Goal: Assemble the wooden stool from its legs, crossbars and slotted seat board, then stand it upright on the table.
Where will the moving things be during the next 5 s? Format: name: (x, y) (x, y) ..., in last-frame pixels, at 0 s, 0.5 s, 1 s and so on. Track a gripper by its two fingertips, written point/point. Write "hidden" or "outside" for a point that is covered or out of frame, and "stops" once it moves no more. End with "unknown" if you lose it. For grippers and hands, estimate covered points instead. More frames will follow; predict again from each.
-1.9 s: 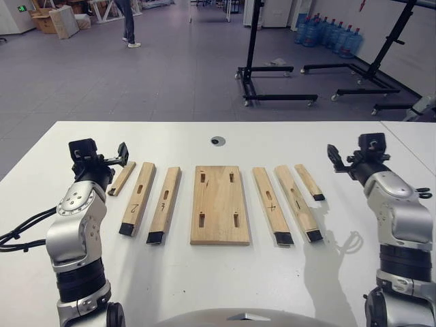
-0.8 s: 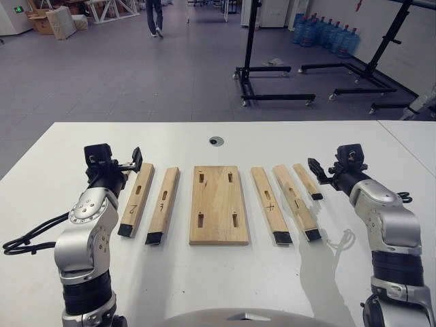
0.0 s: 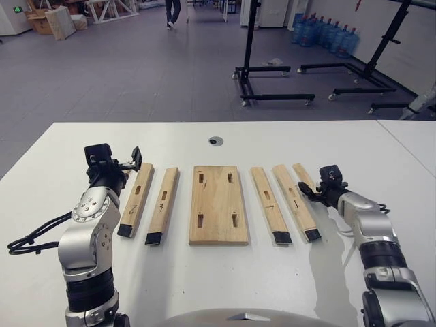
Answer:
short wooden crossbar: (307, 181) (313, 169) (319, 156) (258, 114) (206, 124) (198, 127) (196, 128) (189, 135) (123, 162) (124, 170) (124, 171)
left gripper: (137, 147)/(109, 150) (144, 143)/(116, 147) (151, 140)/(122, 144) (191, 111)/(173, 118) (205, 102)/(191, 111) (206, 104)/(191, 113) (201, 110)/(191, 115) (189, 117)/(182, 121) (124, 147)/(116, 151) (125, 155)/(117, 159) (125, 157)/(117, 160)
right gripper: (298, 183)/(323, 181) (307, 172)/(325, 170) (316, 162)/(328, 159) (258, 126)/(268, 118) (210, 137)/(218, 127) (201, 141)/(211, 131) (201, 141)/(210, 131) (204, 162)/(216, 144) (245, 140)/(260, 130) (242, 144)/(256, 135) (239, 146)/(253, 137)

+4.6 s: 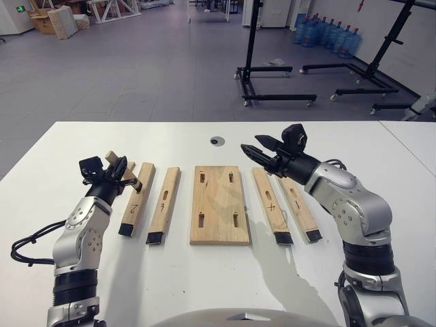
left gripper: (125, 157)/(117, 160) (125, 157)/(117, 161) (125, 158)/(117, 161) (125, 158)/(117, 162) (125, 158)/(117, 162) (125, 159)/(117, 162) (125, 159)/(117, 162) (122, 156)/(114, 159) (125, 161)/(115, 164) (129, 168)/(117, 170) (130, 164)/(117, 166)
right gripper: (241, 145)/(255, 136) (239, 146)/(253, 137) (237, 147)/(250, 138) (235, 148)/(248, 139) (234, 148)/(248, 139) (233, 149)/(247, 139) (232, 149)/(246, 139) stops

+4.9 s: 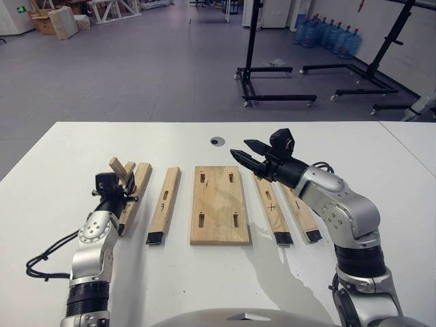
short wooden crossbar: (123, 175) (123, 175) (123, 175) (123, 175) (124, 174) (124, 174) (124, 174) (124, 174) (124, 170) (136, 149) (164, 111)
wooden leg marked 2: (134, 199) (133, 199) (131, 199) (132, 199) (132, 198) (133, 198) (133, 198) (133, 198) (134, 194) (154, 170) (197, 128)
left gripper: (132, 173)/(119, 175) (122, 129)/(106, 130) (117, 113)/(102, 115) (103, 95)/(85, 97) (84, 83)/(67, 84) (110, 161)/(98, 157) (133, 196)/(116, 190) (138, 207)/(122, 202) (139, 202)/(125, 199) (157, 182)/(143, 180) (198, 148)/(185, 147)
right gripper: (230, 150)/(244, 141) (229, 150)/(242, 141) (228, 150)/(241, 141) (228, 149)/(242, 140) (238, 149)/(252, 141) (250, 154)/(266, 146) (248, 154)/(263, 146) (242, 151)/(257, 143) (243, 149)/(258, 142) (247, 128)/(257, 128) (249, 84)/(249, 97)

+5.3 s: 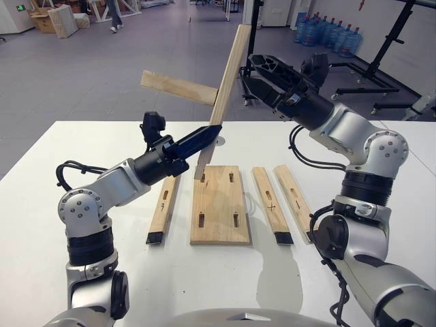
short wooden crossbar: (181, 89) (185, 96) (190, 100) (199, 101) (218, 110) (225, 123) (220, 130) (218, 139) (215, 147) (213, 148) (218, 143)
wooden leg marked 2: (223, 102) (227, 111) (231, 115) (238, 114) (250, 118) (255, 126) (252, 135) (248, 142) (243, 148) (239, 149) (244, 147)
left gripper: (222, 127)/(211, 127) (225, 135)/(213, 136) (228, 140)/(216, 140) (226, 139)/(213, 139) (212, 148)/(197, 147) (201, 171)/(183, 167) (204, 178)/(186, 174) (206, 179)/(188, 175) (207, 179)/(190, 176) stops
right gripper: (249, 57)/(243, 79) (232, 57)/(231, 86) (225, 65)/(220, 84) (230, 74)/(230, 84) (239, 93)/(247, 95) (239, 119)/(249, 108) (237, 130)/(243, 116) (233, 137)/(238, 124) (229, 142)/(232, 130) (224, 141)/(228, 131) (230, 135)/(234, 127)

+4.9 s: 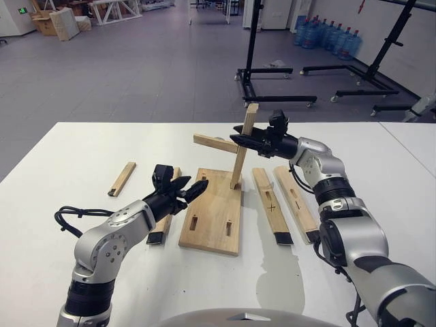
wooden leg marked 1: (298, 203) (298, 203) (299, 203) (298, 202) (294, 201) (297, 202) (297, 204) (327, 131) (266, 78) (212, 70) (205, 70)
slotted wooden seat board: (214, 211) (211, 210) (208, 209) stops
left gripper: (208, 181)/(191, 177) (209, 181)/(192, 177) (209, 181)/(192, 177) (210, 181)/(193, 177) (155, 127)/(136, 126) (92, 117)/(71, 126) (85, 121)/(64, 131) (104, 99)/(89, 107) (164, 72)/(153, 82) (197, 64)/(186, 78) (192, 43)/(188, 70)
right gripper: (230, 136)/(234, 127) (231, 147)/(236, 140) (230, 172)/(236, 164) (231, 180)/(239, 172) (276, 178)/(289, 166) (293, 195)/(314, 190) (293, 210)/(314, 206) (321, 148)/(340, 146) (274, 110)/(289, 103) (229, 111)/(242, 101) (224, 115)/(235, 105)

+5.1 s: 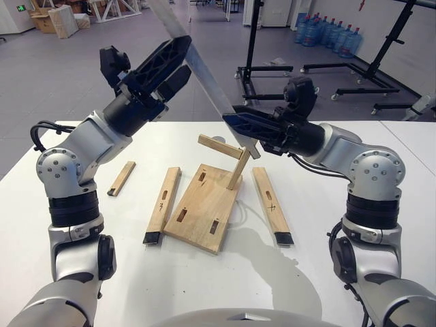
short wooden crossbar: (221, 147) (221, 147) (221, 147) (221, 147) (222, 147) (222, 147) (225, 148) (229, 148) stops
wooden leg marked 2: (248, 153) (248, 153) (248, 153) (248, 153) (248, 153) (249, 153) (251, 150) (255, 146) (257, 144) stops
wooden leg marked 1: (202, 72) (189, 74) (185, 74) (184, 84) (168, 89) (142, 89) (138, 95) (139, 103) (143, 112) (156, 121) (167, 127)
slotted wooden seat board: (205, 208) (205, 208) (205, 208) (205, 208) (205, 208) (206, 208) (219, 208) (236, 209) (245, 209) stops
left gripper: (191, 37)/(189, 67) (193, 29)/(199, 59) (190, 32)/(196, 52) (187, 41)/(190, 55) (176, 55)/(172, 61) (159, 69)/(149, 66) (156, 78)/(144, 73) (155, 85)/(143, 82) (158, 94)/(147, 90) (166, 101)/(155, 99) (170, 103)/(159, 104)
right gripper: (223, 117)/(233, 106) (211, 119)/(222, 108) (209, 119)/(220, 109) (214, 133)/(220, 121) (208, 168)/(210, 150) (189, 213)/(193, 188) (212, 226)/(212, 201) (245, 232)/(240, 207) (264, 226)/(256, 201) (258, 205)/(255, 180) (252, 196)/(253, 170)

